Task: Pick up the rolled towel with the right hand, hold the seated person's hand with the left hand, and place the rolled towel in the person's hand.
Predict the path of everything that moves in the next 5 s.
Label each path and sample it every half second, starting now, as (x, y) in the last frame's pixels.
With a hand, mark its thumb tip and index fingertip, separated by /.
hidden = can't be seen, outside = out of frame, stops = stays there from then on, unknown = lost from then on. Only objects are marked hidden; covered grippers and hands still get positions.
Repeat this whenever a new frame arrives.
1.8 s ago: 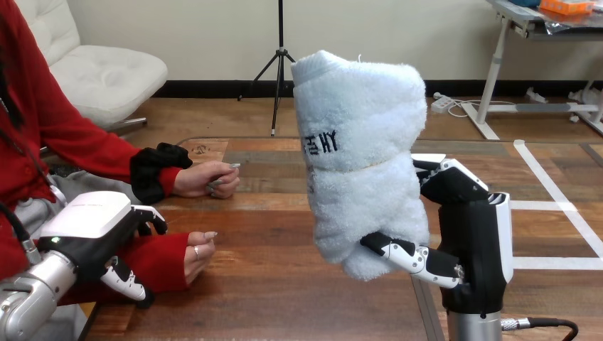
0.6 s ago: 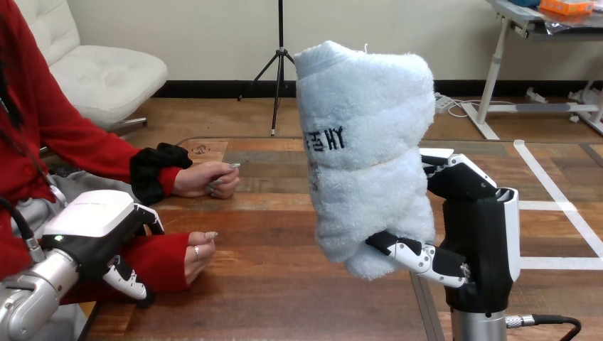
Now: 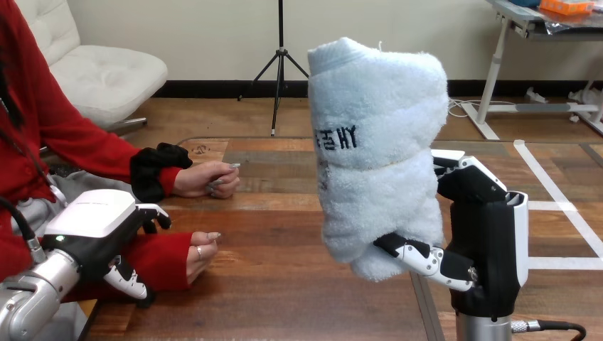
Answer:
rolled white towel: (379, 158) (379, 159) (380, 160) (381, 161) (373, 165) (365, 173) (358, 187) (334, 204) (322, 215) (310, 226) (302, 236)
left robot hand: (150, 301)/(168, 226) (149, 301)/(164, 229) (149, 301)/(161, 232) (149, 301)/(157, 235) (151, 301)/(158, 234) (157, 300)/(162, 233) (170, 299)/(171, 230) (176, 296)/(176, 227) (180, 293)/(179, 223) (184, 291)/(182, 219) (186, 290)/(185, 218)
right robot hand: (375, 242)/(416, 162) (376, 243)/(416, 163) (376, 244)/(417, 164) (377, 245)/(417, 165) (372, 244)/(409, 168) (366, 245)/(400, 176) (358, 249)/(388, 189) (336, 259)/(363, 203) (326, 266)/(351, 211) (315, 273)/(340, 220) (307, 282)/(331, 227)
human hand on the left: (220, 235)/(216, 250) (224, 239)/(219, 252) (228, 242)/(222, 255) (232, 245)/(225, 257) (237, 247)/(229, 260) (241, 249)/(234, 262) (246, 252)/(238, 265) (256, 252)/(250, 267) (257, 249)/(254, 263) (258, 246)/(257, 259) (257, 243)/(262, 256)

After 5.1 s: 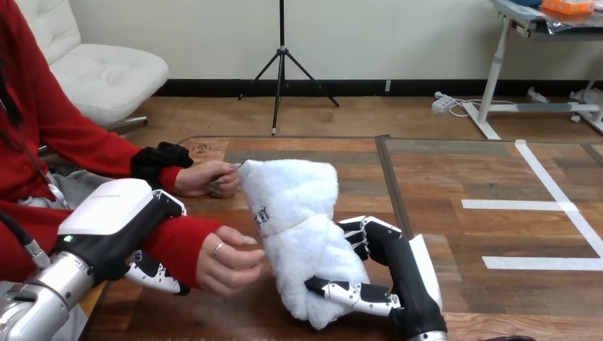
rolled white towel: (301, 238) (291, 240) (285, 238) (280, 237) (275, 237) (272, 237) (273, 236) (277, 234) (282, 231) (287, 228) (290, 226)
left robot hand: (187, 290)/(186, 218) (189, 287)/(187, 213) (194, 280)/(189, 203) (207, 268)/(201, 190) (222, 254)/(214, 176) (231, 246)/(223, 167) (232, 246)/(224, 167) stops
right robot hand: (305, 284)/(329, 229) (298, 284)/(321, 229) (288, 281)/(311, 224) (281, 281)/(303, 223) (274, 282)/(297, 221) (271, 283)/(294, 220) (272, 283)/(295, 220) (277, 281)/(299, 218) (282, 278)/(304, 214) (288, 273)/(310, 209) (292, 269)/(313, 204)
human hand on the left: (256, 242)/(263, 255) (237, 205)/(272, 237) (227, 164)/(281, 195) (246, 153)/(299, 185) (261, 145)/(311, 174) (272, 139)/(316, 168) (275, 140)/(313, 169) (277, 140)/(311, 167) (279, 139)/(306, 163) (280, 137)/(302, 161) (280, 134)/(296, 161)

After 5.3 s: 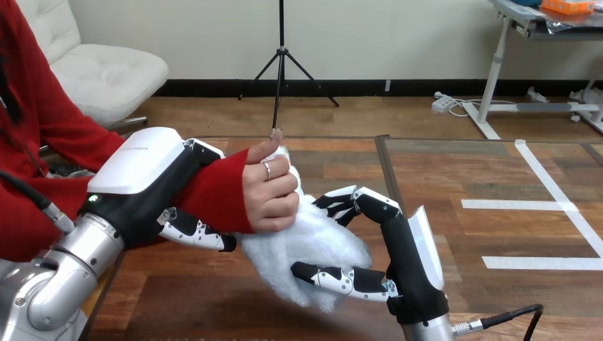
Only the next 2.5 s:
human hand on the left: (279, 131)/(288, 163) (279, 134)/(284, 160) (279, 136)/(281, 158) (280, 134)/(282, 156) stops

